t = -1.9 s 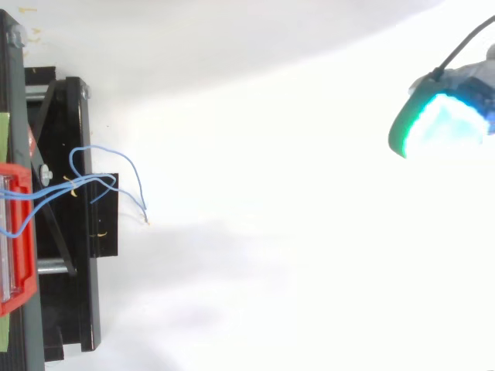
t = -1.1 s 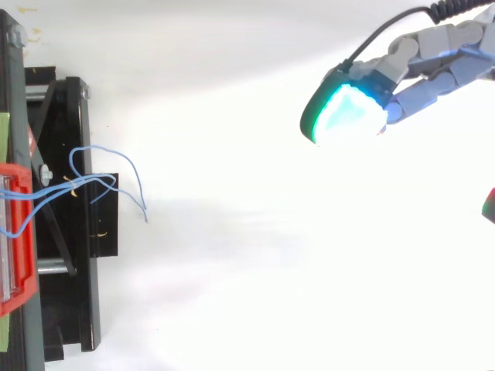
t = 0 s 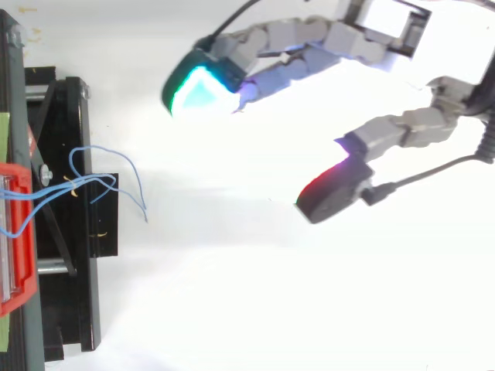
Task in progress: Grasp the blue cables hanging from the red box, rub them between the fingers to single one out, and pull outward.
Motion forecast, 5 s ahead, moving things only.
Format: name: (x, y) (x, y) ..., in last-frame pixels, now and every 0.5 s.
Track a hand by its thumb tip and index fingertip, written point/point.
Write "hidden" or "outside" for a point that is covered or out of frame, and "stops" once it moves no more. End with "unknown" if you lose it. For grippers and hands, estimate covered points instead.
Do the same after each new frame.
blue cable: (79, 173) (79, 173) (79, 173) (79, 173) (79, 173) (79, 174) (79, 178) (80, 179) (81, 183) (87, 190) (91, 191)
blue cable: (70, 188) (70, 188) (70, 188) (70, 188) (70, 188) (69, 189) (69, 192) (68, 194) (69, 198) (71, 203) (72, 205)
blue cable: (74, 195) (74, 195) (74, 195) (74, 195) (74, 195) (74, 196) (73, 201) (73, 205) (73, 209) (74, 216) (75, 218)
robot hand with glowing fingertips: (297, 195)/(190, 121) (221, 193)/(130, 125) (213, 198)/(116, 108) (181, 202)/(91, 119) (160, 200)/(78, 128) (129, 205)/(55, 142) (120, 219)/(58, 167) (115, 229)/(60, 185) (109, 231)/(69, 200) (102, 240)/(72, 225) (101, 247)/(71, 237)

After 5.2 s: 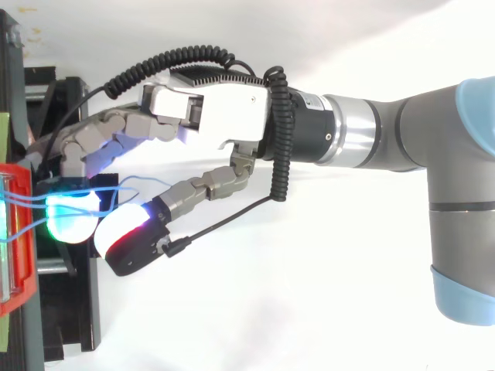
blue cable: (92, 191) (91, 186) (90, 182) (87, 178) (84, 173) (83, 162) (82, 157) (84, 158) (90, 162) (95, 160) (99, 156)
blue cable: (73, 205) (72, 201) (71, 196) (70, 192) (68, 187) (68, 180) (69, 176) (83, 183) (95, 189) (88, 187) (92, 186)
blue cable: (75, 218) (76, 212) (76, 206) (76, 200) (74, 194) (74, 187) (73, 185) (75, 190) (78, 195) (81, 194) (83, 193)
robot hand with glowing fingertips: (102, 248)/(71, 237) (100, 244)/(72, 231) (97, 239)/(72, 226) (93, 235)/(70, 220) (90, 229)/(67, 211) (91, 214)/(69, 198) (87, 203)/(65, 190) (84, 202)/(65, 196) (87, 202)/(73, 203) (101, 203)/(87, 201) (122, 206)/(101, 196)

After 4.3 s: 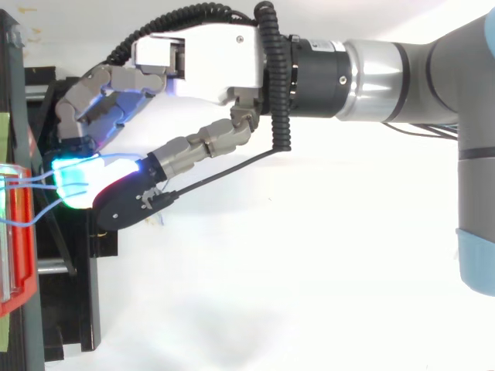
blue cable: (93, 162) (97, 158) (102, 154) (106, 151) (106, 148) (105, 145) (105, 141) (104, 134) (102, 127) (97, 128) (98, 133)
blue cable: (87, 188) (90, 186) (94, 185) (97, 183) (95, 181) (93, 179) (91, 177) (87, 171) (84, 166) (61, 166) (62, 154)
blue cable: (80, 195) (82, 193) (85, 192) (87, 190) (84, 189) (81, 188) (76, 188) (68, 191) (59, 193) (57, 196) (57, 197)
robot hand with glowing fingertips: (92, 202)/(81, 202) (114, 205)/(96, 198) (135, 208)/(110, 194) (157, 212)/(125, 189) (148, 195)/(126, 184) (138, 178)/(127, 179) (129, 161)/(127, 173) (120, 147)/(121, 163) (112, 133)/(115, 153) (120, 154)/(113, 157) (130, 169)/(123, 158)

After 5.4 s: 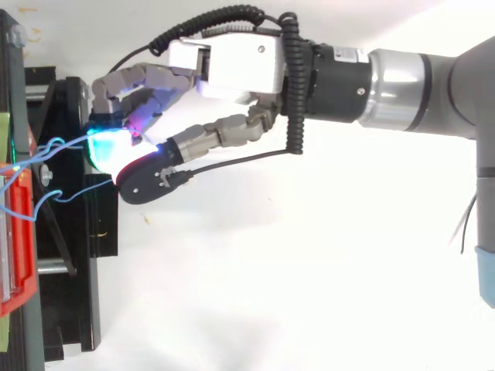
blue cable: (90, 139) (90, 147) (90, 139) (93, 141) (96, 143) (108, 142) (123, 143) (130, 154) (135, 158) stops
robot hand with glowing fingertips: (117, 179)/(112, 168) (111, 185)/(105, 181) (97, 172)/(99, 170) (104, 166)/(105, 167) (112, 161)/(112, 165) (126, 158)/(123, 163) (143, 159)/(140, 164) (165, 170)/(164, 174) (185, 172)/(185, 175) (189, 171)/(191, 175) (183, 163)/(192, 172)

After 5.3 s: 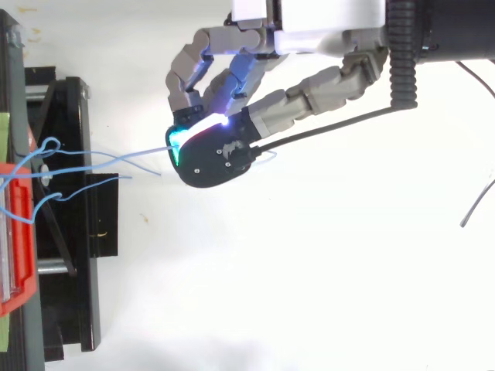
blue cable: (140, 155) (149, 151) (158, 147) (154, 152) (141, 163) (128, 174) (152, 179) (125, 189) stops
robot hand with glowing fingertips: (179, 158)/(193, 171) (184, 162)/(194, 170) (188, 166)/(194, 170) (184, 171)/(187, 175) (175, 177)/(175, 184) (166, 184)/(162, 193) (169, 198)/(155, 201) (166, 191)/(155, 202) (162, 185)/(155, 202) (151, 168)/(157, 202) (153, 175)/(156, 202)

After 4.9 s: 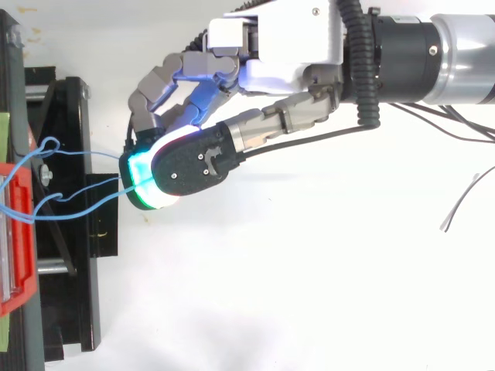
robot hand with glowing fingertips: (152, 172)/(156, 202) (159, 186)/(154, 202) (162, 188)/(156, 202) (163, 190)/(155, 201) (164, 191)/(158, 203) (165, 192)/(160, 206) (176, 193)/(172, 206) (193, 194)/(190, 206) (200, 194)/(197, 206) stops

